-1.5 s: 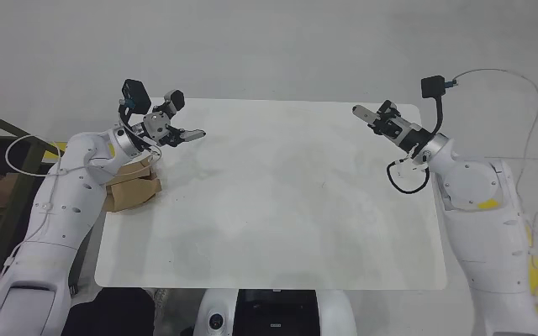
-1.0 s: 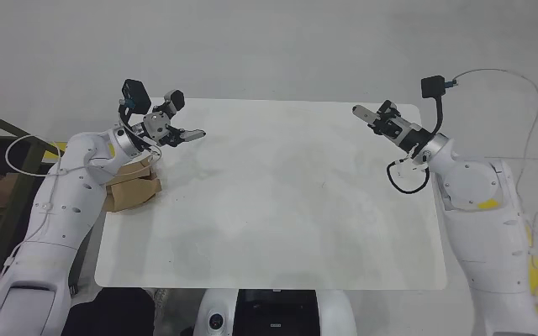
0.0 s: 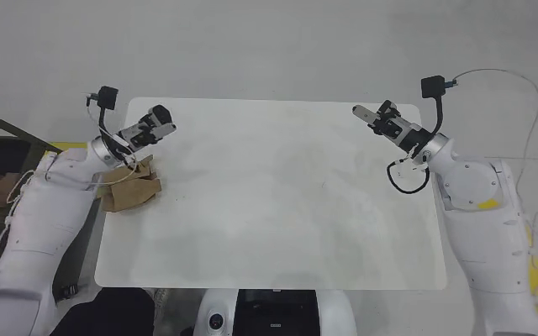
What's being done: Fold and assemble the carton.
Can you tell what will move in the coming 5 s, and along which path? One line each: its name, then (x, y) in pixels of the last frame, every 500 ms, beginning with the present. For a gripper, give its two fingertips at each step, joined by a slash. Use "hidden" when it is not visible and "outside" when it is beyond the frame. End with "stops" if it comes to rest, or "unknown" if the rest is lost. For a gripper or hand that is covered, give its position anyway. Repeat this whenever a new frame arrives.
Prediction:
brown cardboard carton: (125, 185) (125, 185) (125, 185) (125, 185) (125, 185) (125, 185) (125, 185) (125, 185) (127, 185) (128, 180) (125, 158)
robot's left gripper: (168, 112)/(174, 128) (131, 121)/(125, 123) (93, 135)/(88, 129) (92, 135)/(87, 129) (74, 140)/(66, 130) (32, 163)/(21, 143) (59, 186)/(58, 164) (78, 184)/(86, 167) (93, 177)/(98, 170) (91, 161)/(91, 161) (79, 140)/(79, 140)

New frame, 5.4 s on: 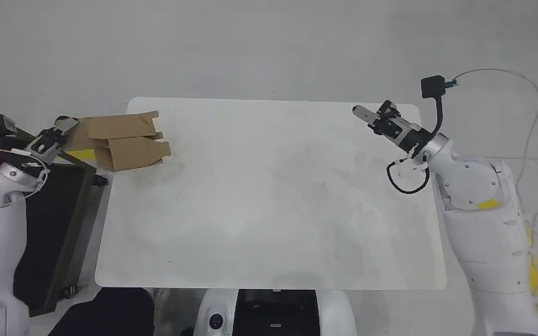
brown cardboard carton: (123, 140) (158, 130) (194, 120) (230, 131) (266, 142) (269, 143) (272, 144) (272, 144) (272, 144) (274, 146) (266, 155)
robot's left gripper: (76, 118)/(76, 118) (107, 91)/(107, 91) (160, 88)/(160, 88) (202, 91)/(202, 91) (246, 102)/(246, 102) (253, 104)/(253, 104) (253, 104)/(253, 104) (253, 104)/(253, 104) (253, 104)/(253, 104) (255, 106)/(256, 106) (256, 113)/(256, 113)
robot's right gripper: (354, 110)/(374, 106) (354, 110)/(374, 106) (354, 110)/(374, 106) (354, 110)/(374, 106) (354, 110)/(374, 106) (354, 110)/(374, 106) (354, 110)/(374, 106) (354, 110)/(374, 106) (354, 110)/(374, 106) (333, 140)/(346, 134) (317, 162)/(321, 155)

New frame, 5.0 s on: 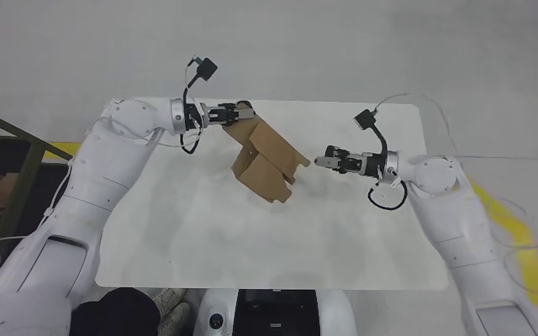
brown cardboard carton: (266, 155) (268, 157) (272, 163) (273, 162) (274, 161) (284, 149) (291, 138) (292, 133) (293, 127) (293, 121) (293, 114)
robot's left gripper: (256, 113)/(256, 113) (259, 112)/(260, 112) (266, 117)/(266, 117) (271, 117)/(271, 117) (270, 113)/(270, 113) (250, 89)/(253, 88) (230, 102)/(241, 103) (233, 107)/(245, 109) (239, 112)/(251, 114) (256, 119)/(267, 116) (271, 116)/(276, 113)
robot's right gripper: (317, 162)/(321, 155) (318, 159)/(316, 155) (310, 173)/(305, 170) (302, 173)/(298, 171) (296, 172)/(296, 172) (305, 166)/(305, 166) (313, 152)/(313, 152) (311, 153)/(311, 154) (307, 144)/(307, 144) (302, 133)/(302, 133) (304, 133)/(303, 133)

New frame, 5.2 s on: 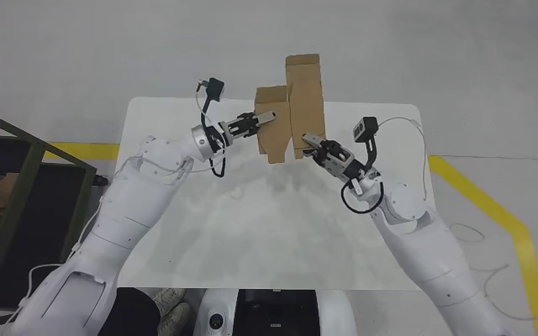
brown cardboard carton: (293, 111) (283, 118) (277, 148) (282, 163) (288, 166) (298, 155) (335, 131) (336, 141) (334, 143) (332, 142) (329, 137)
robot's left gripper: (275, 114)/(275, 114) (263, 109)/(263, 109) (261, 144)/(261, 143) (271, 150)/(271, 150) (278, 153)/(278, 153) (274, 127)/(279, 118) (266, 107)/(272, 88) (283, 135)/(295, 116) (294, 132)/(313, 119) (304, 126)/(314, 118) (307, 114)/(307, 114)
robot's right gripper: (303, 134)/(303, 134) (338, 131)/(320, 148) (333, 154)/(320, 167) (323, 165)/(309, 170) (309, 164)/(307, 165) (317, 154)/(317, 154) (351, 137)/(351, 137) (349, 148)/(349, 148) (345, 150)/(345, 150) stops

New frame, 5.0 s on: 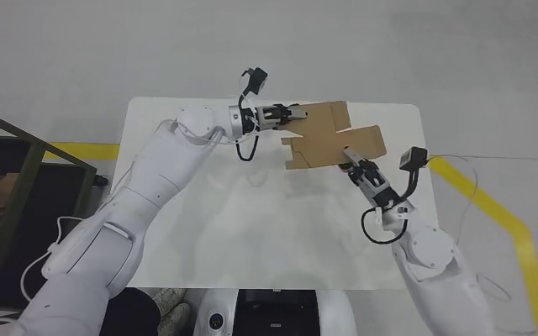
brown cardboard carton: (329, 137) (298, 139) (294, 151) (303, 160) (305, 161) (306, 161) (309, 160) (314, 163) (317, 170) stops
robot's left gripper: (307, 114)/(307, 114) (281, 113)/(281, 113) (279, 124)/(279, 124) (289, 133)/(289, 133) (292, 134)/(292, 134) (293, 135)/(294, 135) (294, 135)/(295, 134) (276, 135)/(289, 126) (278, 146)/(289, 134) (286, 148)/(295, 136) (290, 146)/(305, 135)
robot's right gripper: (346, 146)/(344, 150) (352, 169)/(343, 171) (352, 167)/(341, 165) (344, 174)/(333, 172) (338, 177)/(327, 173) (325, 178)/(321, 175) (321, 176)/(321, 176) (329, 174)/(329, 174) (332, 184)/(332, 185) (331, 187)/(331, 187) (329, 188)/(329, 188)

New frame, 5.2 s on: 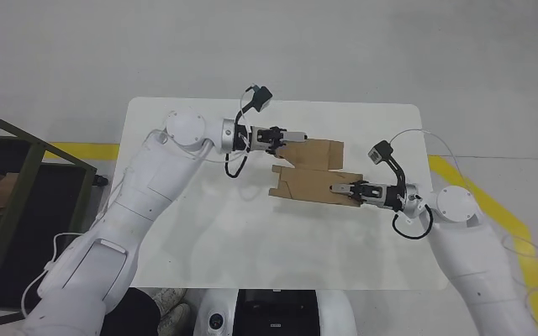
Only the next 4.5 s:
robot's left gripper: (290, 148)/(306, 137) (294, 148)/(306, 144) (294, 149)/(298, 148) (298, 148)/(298, 148) (298, 151)/(298, 151) (302, 158)/(302, 158) stops
robot's right gripper: (329, 187)/(329, 187) (328, 188)/(328, 188) (328, 187)/(327, 187) (329, 184)/(329, 185) (366, 171)/(357, 169) (342, 175)/(328, 169) (334, 172)/(319, 170) (331, 160)/(314, 164) (323, 161)/(314, 163) (317, 162)/(312, 162)

